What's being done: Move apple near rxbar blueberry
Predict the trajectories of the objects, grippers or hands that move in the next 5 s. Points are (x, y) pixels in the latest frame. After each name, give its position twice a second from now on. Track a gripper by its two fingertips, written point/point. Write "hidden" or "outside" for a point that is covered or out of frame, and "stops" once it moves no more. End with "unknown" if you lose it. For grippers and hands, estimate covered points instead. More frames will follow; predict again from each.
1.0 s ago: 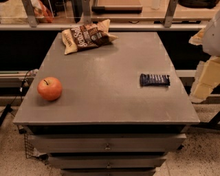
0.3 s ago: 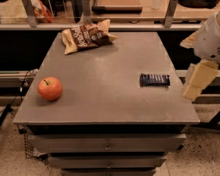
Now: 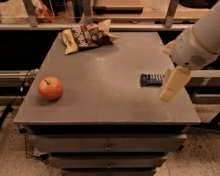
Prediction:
red apple: (50, 89) (50, 89) (50, 89) (50, 89) (50, 89) (50, 89) (50, 89) (51, 87) (56, 83) (76, 70) (93, 64)
robot gripper: (162, 101)/(161, 50) (126, 98)/(131, 53) (115, 97)/(121, 53) (100, 100)/(109, 57) (79, 102)/(89, 61) (59, 104)/(71, 64) (49, 105)/(62, 69) (45, 102)/(57, 72) (50, 92)/(58, 73) (70, 80)/(78, 61) (86, 74)/(95, 55)

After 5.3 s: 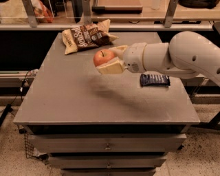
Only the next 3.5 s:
red apple: (104, 59) (128, 58) (150, 55) (160, 56) (165, 58) (165, 60) stops
robot gripper: (98, 69)/(106, 51) (121, 66)/(129, 51) (142, 62)/(150, 48) (151, 61)/(160, 49) (156, 63)/(164, 53) (155, 66)/(164, 56) (155, 68)/(163, 59) (153, 73)/(166, 56)

